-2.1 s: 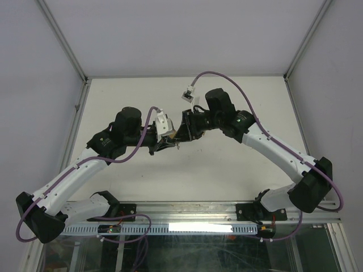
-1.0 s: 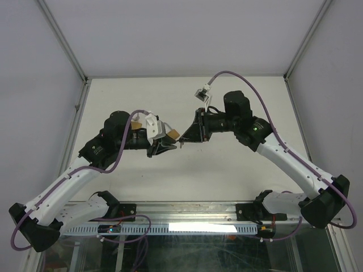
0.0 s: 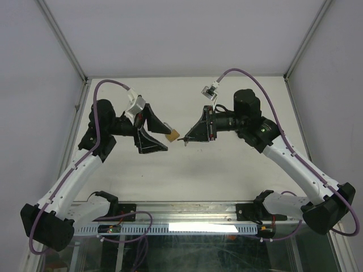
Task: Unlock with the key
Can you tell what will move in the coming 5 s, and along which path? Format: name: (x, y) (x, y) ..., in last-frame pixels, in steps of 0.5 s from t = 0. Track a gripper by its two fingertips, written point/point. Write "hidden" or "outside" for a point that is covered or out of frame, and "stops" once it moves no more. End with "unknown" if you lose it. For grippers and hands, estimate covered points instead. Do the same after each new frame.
robot's left gripper: (171, 132)/(168, 147) (182, 142)/(180, 148) (184, 141)/(183, 145) (184, 143)/(184, 144) (183, 140)/(183, 140) (177, 129)/(177, 130) (173, 119)/(173, 119) (174, 127)/(174, 127) stops
robot's right gripper: (184, 138)/(185, 137) (184, 138)/(185, 137) (184, 138)/(185, 137) (184, 138)/(185, 137) (187, 141)/(188, 139) (190, 132)/(197, 126) (176, 121)/(181, 122) (175, 114)/(181, 112) (174, 125)/(177, 125) (175, 131)/(176, 131) (175, 133)/(175, 133)

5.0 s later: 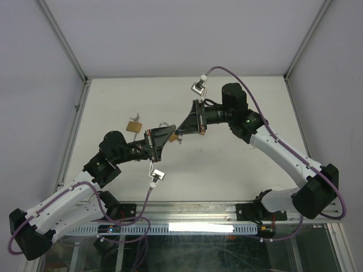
silver keys on a ring: (179, 139) (181, 140) (190, 142) (198, 143) (199, 144) (195, 137) (194, 135) (195, 138) (196, 139) (196, 140) (202, 144)
robot's left gripper: (176, 127)/(176, 127) (176, 128)/(176, 128) (175, 121)/(171, 138) (178, 130)/(176, 147) (193, 137)/(190, 147) (192, 139)/(192, 140) (192, 134)/(192, 134) (192, 135)/(192, 135) (192, 135)/(192, 136) (190, 125)/(190, 148) (171, 127)/(164, 146)
robot's right gripper: (175, 133)/(175, 133) (176, 133)/(176, 133) (187, 135)/(187, 135) (196, 140)/(196, 140) (193, 138)/(193, 138) (192, 138)/(192, 137) (194, 136)/(200, 128) (193, 137)/(195, 133) (193, 135)/(193, 135) (195, 136)/(195, 136) (201, 140)/(201, 140)

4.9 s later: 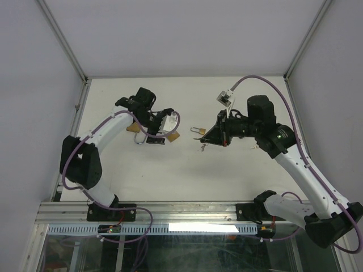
large brass padlock: (170, 133) (170, 133) (170, 133) (169, 134) (168, 134) (169, 130) (172, 119) (174, 117) stops
silver keys on a ring: (202, 143) (204, 148) (204, 147) (204, 147) (205, 146) (205, 141) (197, 134) (193, 130) stops
robot's left gripper: (171, 125)/(165, 144) (177, 125)/(165, 140) (179, 130)/(166, 143) (178, 133)/(165, 144) (175, 136)/(167, 143) (175, 123)/(172, 134) (178, 110)/(181, 124) (178, 110)/(181, 123) (181, 111)/(183, 125) stops
robot's right gripper: (201, 139)/(201, 139) (203, 144)/(203, 144) (203, 144)/(203, 144) (203, 144)/(203, 144) (204, 143)/(204, 143) (210, 134)/(210, 134) (197, 124)/(197, 124) (192, 119)/(192, 119) (193, 123)/(193, 123) stops

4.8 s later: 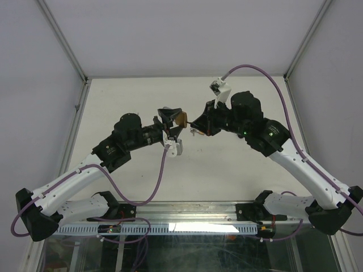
large brass padlock: (176, 117) (176, 114) (175, 114) (176, 115) (180, 117) (184, 122) (189, 128) (190, 129) (191, 130) (192, 131) (187, 131)
silver keys on a ring: (193, 128) (192, 126) (192, 125) (192, 125) (196, 127) (200, 130) (204, 136) (206, 138) (207, 139) stops
robot's left gripper: (182, 112)/(184, 125) (182, 110)/(183, 122) (181, 110)/(183, 123) (183, 111)/(184, 124) (186, 112)/(188, 125) (190, 119)/(191, 132) (195, 122)/(195, 135) (196, 123)/(196, 136) (197, 124)/(196, 137) (195, 124)/(195, 137) (189, 125)/(189, 138)
robot's right gripper: (192, 123)/(192, 123) (191, 122)/(191, 122) (189, 121)/(189, 121) (190, 121)/(190, 121) (194, 121)/(194, 121) (197, 128)/(197, 128) (203, 130)/(203, 130) (204, 133)/(204, 133) (205, 135)/(205, 134) (210, 136)/(210, 136) (209, 133)/(209, 133)

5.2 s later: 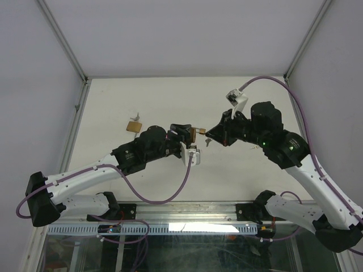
large brass padlock: (189, 133) (191, 130) (192, 130) (193, 129) (193, 129) (195, 130) (197, 131) stops
robot's left gripper: (191, 127)/(191, 140) (193, 124)/(195, 137) (195, 124)/(196, 138) (195, 123)/(197, 137) (197, 123)/(198, 137) (197, 121)/(198, 134) (200, 125)/(200, 138) (200, 126)/(201, 139) (200, 126)/(200, 139) (200, 124)/(199, 137) (198, 121)/(198, 134)
robot's right gripper: (207, 133)/(207, 133) (206, 134)/(206, 134) (206, 134)/(206, 134) (205, 132)/(205, 132) (204, 131)/(204, 131) (201, 128)/(201, 128) (204, 134)/(216, 129) (205, 133)/(207, 132) (204, 134)/(206, 133) (203, 132)/(203, 132) (202, 129)/(202, 129)

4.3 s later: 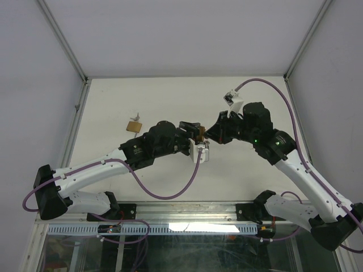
large brass padlock: (197, 132) (197, 132) (197, 132) (197, 132) hidden (198, 119) (201, 86) (197, 63) (194, 65) (194, 68) (196, 69)
silver keys on a ring: (207, 141) (206, 140) (206, 139) (205, 138) hidden hidden (213, 104) (209, 85) (206, 88) (206, 90) (208, 92)
robot's left gripper: (200, 126)/(200, 139) (198, 122)/(198, 134) (198, 123)/(198, 136) (199, 126)/(199, 140) (199, 126)/(200, 140) (197, 113)/(203, 138) (180, 88)/(188, 107) (202, 75)/(203, 93) (193, 69)/(193, 77) (195, 69)/(195, 73) (197, 74)/(197, 75)
robot's right gripper: (205, 134)/(205, 134) (202, 129)/(202, 129) (202, 131)/(202, 131) (197, 131)/(213, 130) (195, 134)/(197, 133) (204, 128)/(206, 127) (205, 80)/(206, 78) (200, 67)/(201, 65) (198, 70)/(199, 68) (197, 72)/(198, 70) (200, 75)/(201, 73)

